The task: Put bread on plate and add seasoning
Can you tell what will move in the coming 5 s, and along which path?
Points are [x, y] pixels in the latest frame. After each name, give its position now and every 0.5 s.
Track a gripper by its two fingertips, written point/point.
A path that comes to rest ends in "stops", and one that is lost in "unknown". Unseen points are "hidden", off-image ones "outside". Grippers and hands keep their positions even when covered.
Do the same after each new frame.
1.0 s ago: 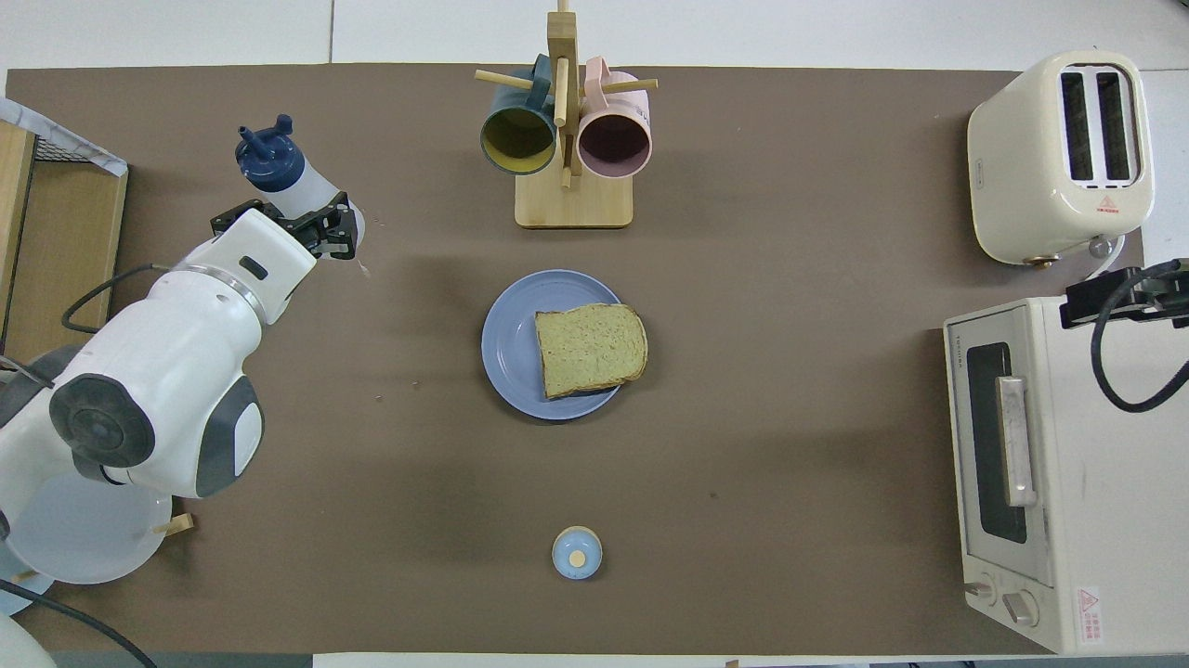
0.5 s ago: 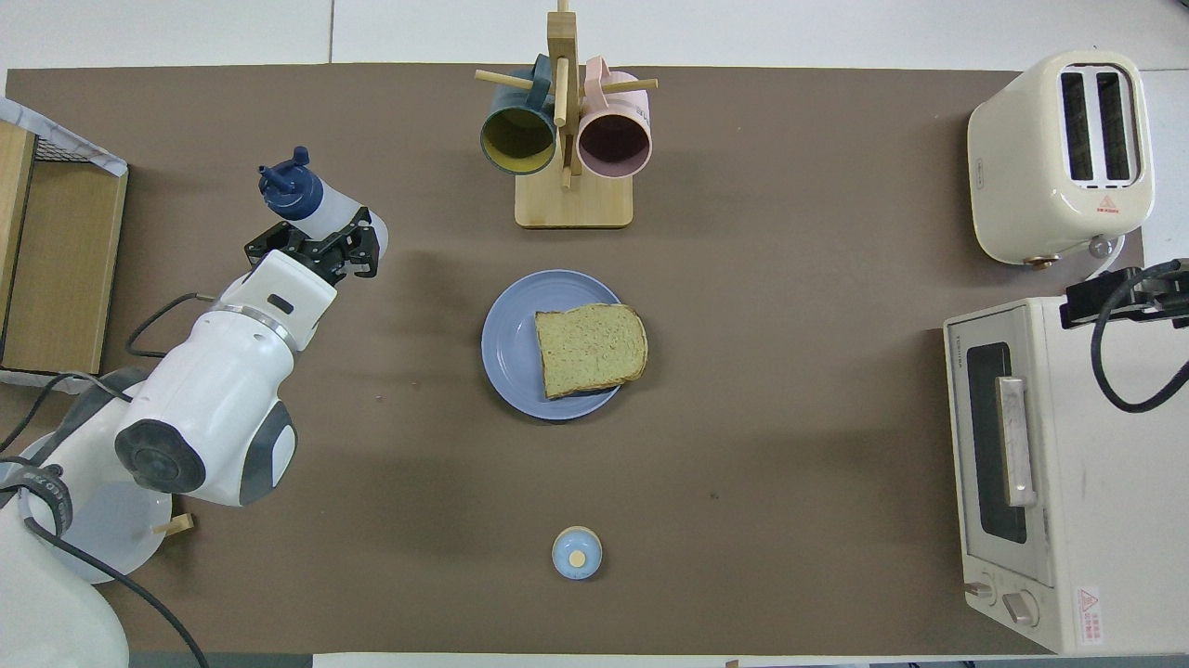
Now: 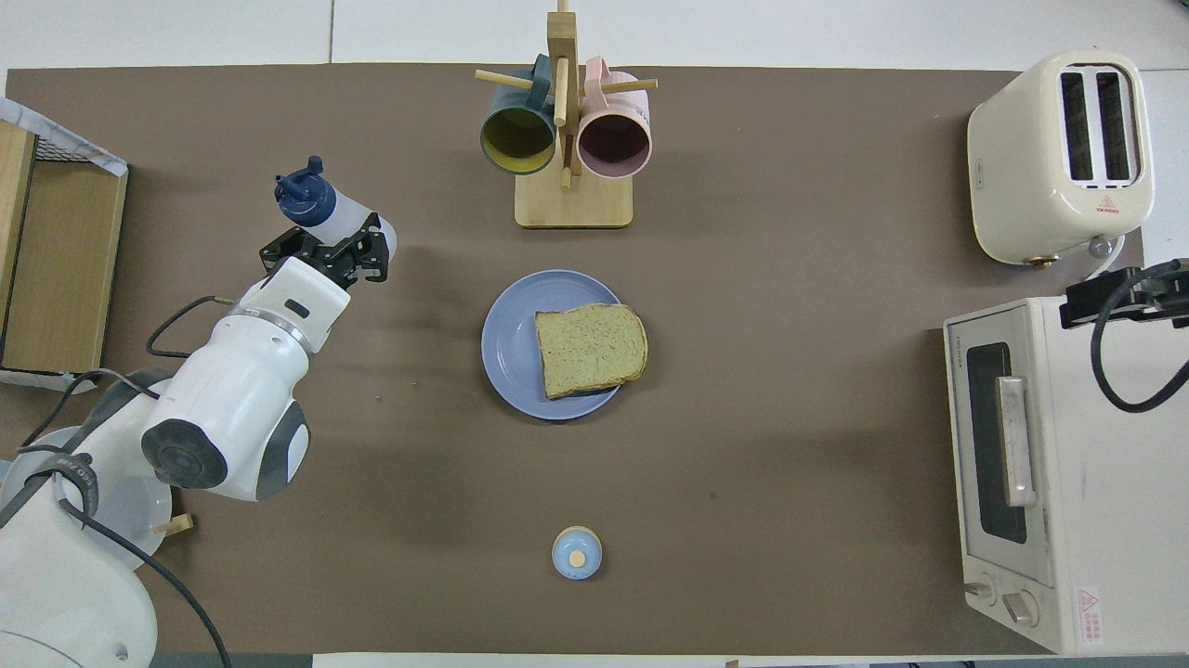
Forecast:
white squeeze bottle with blue cap: [338, 217] [362, 228] [372, 232] [372, 238] [374, 248] stops
robot's left gripper: [374, 219]/[341, 216] [389, 229]/[356, 226] [395, 234]/[364, 230] [406, 240]/[345, 232] [402, 254]/[338, 246] [393, 291]/[327, 284] [420, 334]/[352, 321] [463, 358]/[388, 344] [442, 348]/[355, 338] [369, 321]/[272, 321] [283, 285]/[180, 285]

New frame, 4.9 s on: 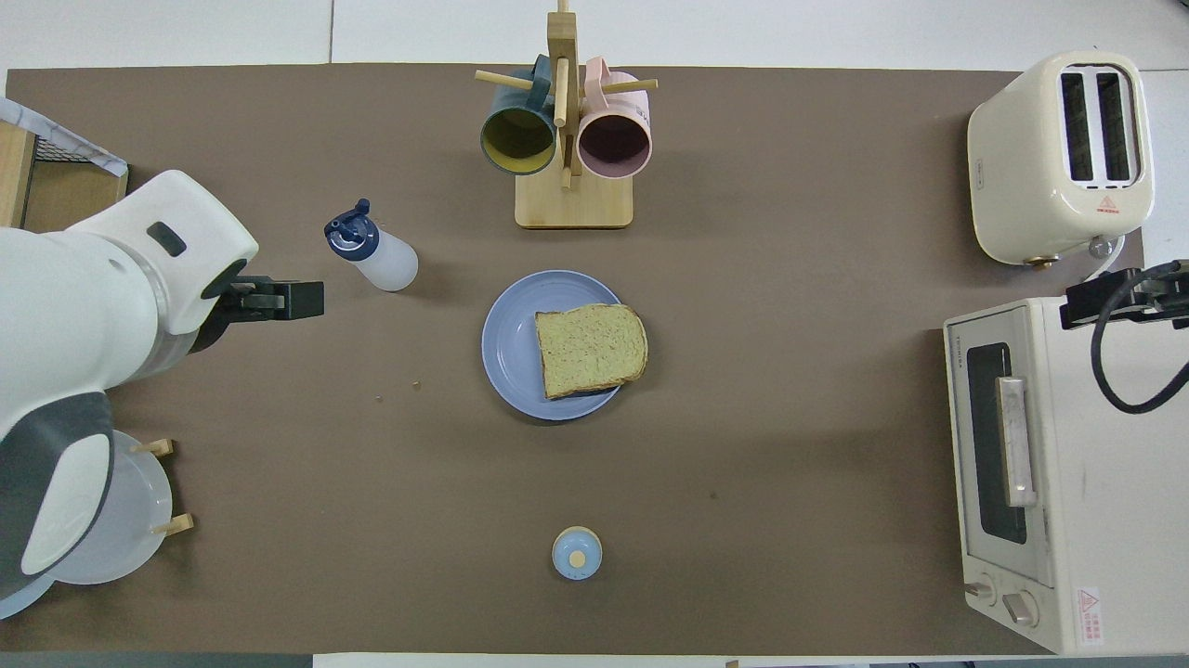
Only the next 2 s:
robot's left gripper: [295, 288]/[193, 288] [186, 282]/[81, 280] [179, 301]/[81, 302] stops

